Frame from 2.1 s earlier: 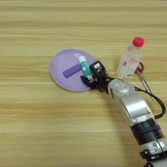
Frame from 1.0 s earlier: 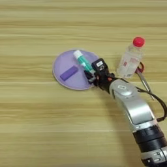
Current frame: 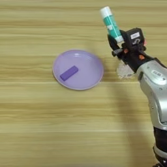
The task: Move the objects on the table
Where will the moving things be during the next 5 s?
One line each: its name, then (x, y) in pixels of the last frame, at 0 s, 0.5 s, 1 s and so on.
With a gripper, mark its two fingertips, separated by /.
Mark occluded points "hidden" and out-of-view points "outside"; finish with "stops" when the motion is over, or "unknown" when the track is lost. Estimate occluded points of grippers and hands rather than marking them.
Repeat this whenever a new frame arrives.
green and white glue stick: (112, 25) (130, 33) (149, 42) (163, 51) (160, 63) (156, 67) (154, 68) (152, 67) (151, 68) (150, 68) (149, 68)
red-handled scissors: hidden hidden hidden (142, 78) (142, 78) (142, 78) (142, 78) (142, 78) (142, 78) (140, 78) (139, 78)
black robot gripper: (108, 35)/(120, 30) (126, 43)/(137, 39) (144, 50)/(154, 48) (158, 59)/(166, 57) (156, 69)/(165, 67) (152, 74)/(162, 71) (150, 74)/(159, 71) (149, 73)/(158, 70) (146, 73)/(158, 69) (142, 74)/(161, 68) (141, 74)/(163, 67)

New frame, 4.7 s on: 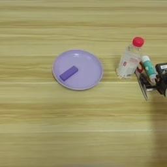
purple rectangular block: (69, 73) (69, 73) (69, 73) (69, 73) (69, 73) (69, 73) (69, 73) (69, 73) (70, 72) (75, 74) (80, 76)
lavender round plate: (78, 70) (78, 70) (78, 70) (78, 70) (78, 70) (78, 70) (78, 70) (78, 70) (79, 69) (85, 72) (90, 74)
black robot gripper: (140, 74)/(162, 67) (141, 73)/(164, 67) (144, 73)/(166, 67) (144, 79)/(166, 73) (127, 83)/(152, 74) (103, 82)/(126, 68) (87, 75)/(107, 60) (81, 74)/(98, 60) (77, 78)/(93, 65) (80, 82)/(96, 68) (85, 85)/(100, 70)

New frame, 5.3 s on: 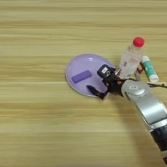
purple rectangular block: (81, 77) (81, 77) (81, 77) (81, 77) (81, 77) (81, 77) (81, 77) (80, 77) (79, 76) (79, 74) (79, 72)
black robot gripper: (87, 86)/(102, 70) (85, 86)/(98, 70) (83, 86)/(94, 69) (81, 86)/(90, 68) (79, 84)/(88, 67) (77, 82)/(86, 65) (77, 82)/(84, 67) (77, 82)/(82, 71) (78, 80)/(82, 71) (78, 79)/(83, 71) (79, 78)/(84, 70)

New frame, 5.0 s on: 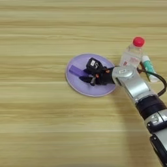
purple rectangular block: (79, 72) (81, 49) (82, 42) (90, 31) (115, 20) (148, 8) hidden hidden (166, 52) (166, 63) (166, 69)
black robot gripper: (79, 78)/(84, 70) (79, 55)/(86, 49) (80, 48)/(88, 43) (87, 38)/(96, 33) (110, 25)/(121, 21) (141, 13)/(155, 10) (166, 21)/(166, 19) (166, 38)/(166, 36) (162, 56)/(166, 54) (165, 67)/(166, 65) (163, 73)/(166, 71)

